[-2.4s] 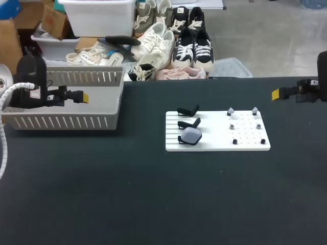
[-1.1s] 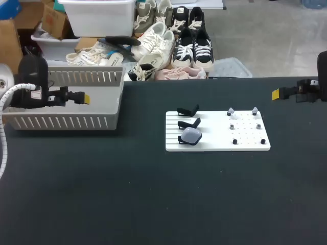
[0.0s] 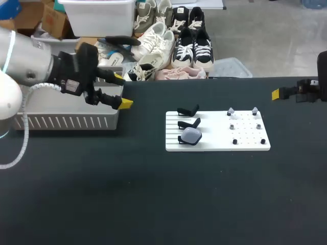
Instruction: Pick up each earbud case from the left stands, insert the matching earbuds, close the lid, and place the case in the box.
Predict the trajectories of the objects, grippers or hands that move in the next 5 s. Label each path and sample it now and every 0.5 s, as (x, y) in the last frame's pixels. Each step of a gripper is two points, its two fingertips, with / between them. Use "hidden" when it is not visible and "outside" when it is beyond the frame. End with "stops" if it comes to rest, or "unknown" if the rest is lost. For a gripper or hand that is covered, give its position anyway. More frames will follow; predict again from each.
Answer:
lavender earbud case: (191, 135) (191, 135) (191, 135) (191, 135) (191, 135) (191, 135) (191, 135) (191, 135) (191, 135) (191, 135) (191, 128)
robot's left gripper: (125, 84)/(131, 105) (152, 103)/(153, 125) (165, 113)/(166, 135) (170, 122)/(172, 140) (175, 124)/(176, 141) (180, 125)/(182, 140) (182, 128)/(182, 140) (183, 128)/(184, 139) (185, 129)/(186, 141) (187, 130)/(188, 140) (187, 129)/(187, 134)

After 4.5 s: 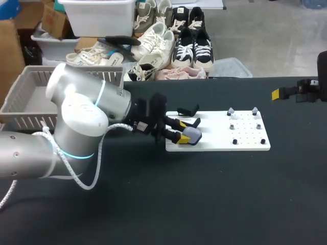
lavender earbud case: (191, 135) (191, 128) (191, 117) (193, 114) (191, 116) (190, 117) (193, 118) (205, 122) (212, 126) stops
robot's left gripper: (187, 130)/(188, 140) (187, 129)/(187, 134) (186, 116)/(186, 122) (190, 115)/(190, 121) (188, 116)/(188, 124) (187, 117)/(187, 125) (187, 117)/(187, 125) (201, 122)/(201, 130) (209, 125)/(210, 132) stops
robot's right gripper: (275, 96)/(297, 98) (275, 96)/(297, 98) (275, 96)/(297, 98) (275, 96)/(297, 98) (275, 96)/(297, 98) (275, 96)/(297, 98) (275, 96)/(297, 98) (275, 96)/(297, 98) (270, 98)/(292, 97) (259, 114)/(280, 107) (251, 130)/(272, 122)

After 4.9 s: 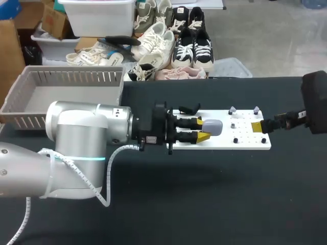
robot's right gripper: (255, 127)/(275, 119) (232, 136)/(255, 131) (216, 141)/(240, 137) (214, 137)/(240, 134) (218, 135)/(245, 131) (219, 135)/(247, 132) (218, 135)/(247, 131) (216, 134)/(246, 130) (216, 133)/(246, 129) (213, 126)/(244, 122) (224, 109)/(256, 105)

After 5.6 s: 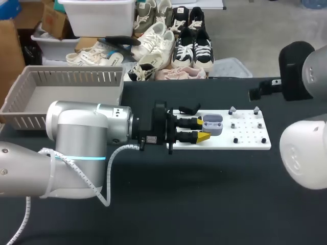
robot's right gripper: (253, 96)/(285, 93) (257, 99)/(286, 93) (252, 105)/(279, 97) (251, 108)/(271, 101) (252, 108)/(267, 103) (253, 110)/(265, 106) (254, 110)/(265, 107) (255, 111)/(264, 108) (255, 111)/(263, 108) (255, 111)/(262, 109) (256, 111)/(260, 109)

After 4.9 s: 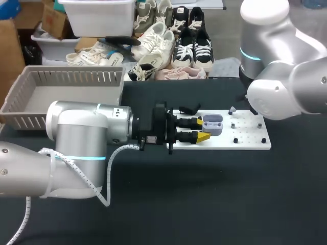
lavender earbud: hidden hidden hidden hidden (263, 117) (264, 118) (267, 119) (265, 112) (257, 103) (241, 108) (227, 114)
robot's right gripper: (257, 111)/(261, 109) (257, 110)/(261, 108) (255, 103)/(260, 102) (258, 113)/(263, 112) (261, 114)/(266, 114) (265, 121)/(270, 122) (266, 118)/(271, 120) (265, 113)/(270, 115) (258, 102)/(264, 104) (239, 111)/(245, 112) (224, 116)/(230, 117)

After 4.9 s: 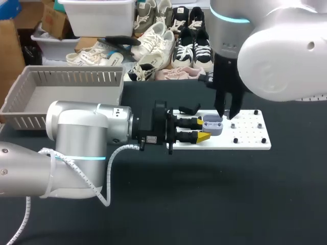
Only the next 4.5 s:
lavender earbud: (227, 114) (227, 114) (228, 115) (224, 116) (220, 118) (217, 120) (216, 120) (215, 121) (216, 122) (216, 123)
robot's right gripper: (226, 115)/(232, 117) (225, 115)/(231, 117) (226, 116)/(232, 118) (221, 115)/(227, 117) (217, 119)/(222, 121) (218, 120)/(223, 122) (216, 120)/(222, 123) (216, 121)/(221, 124) (216, 123)/(221, 125) (216, 124)/(221, 127)

